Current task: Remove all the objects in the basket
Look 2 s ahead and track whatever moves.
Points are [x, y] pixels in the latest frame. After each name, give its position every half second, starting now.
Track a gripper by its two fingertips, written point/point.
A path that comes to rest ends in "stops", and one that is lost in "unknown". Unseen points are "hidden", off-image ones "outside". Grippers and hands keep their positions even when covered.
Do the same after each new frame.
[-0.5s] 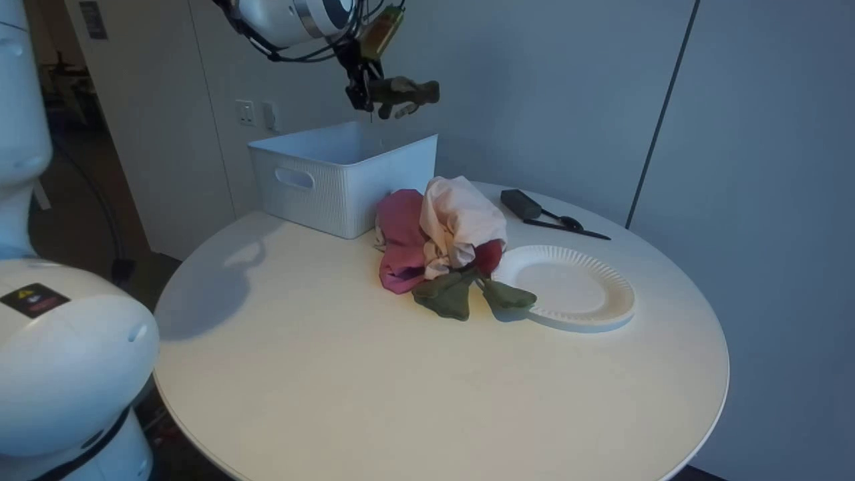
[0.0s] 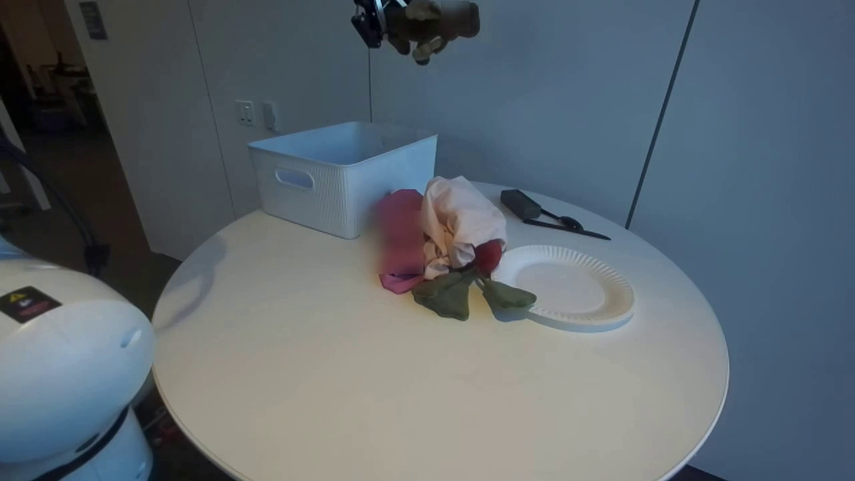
brown plush toy: [430, 25] [452, 98] [449, 184] [445, 209] [444, 223]
gripper: [407, 40]/[405, 42] [441, 107]/[437, 109] [443, 176]/[429, 180] [458, 131]/[415, 143] [453, 77]/[399, 96]

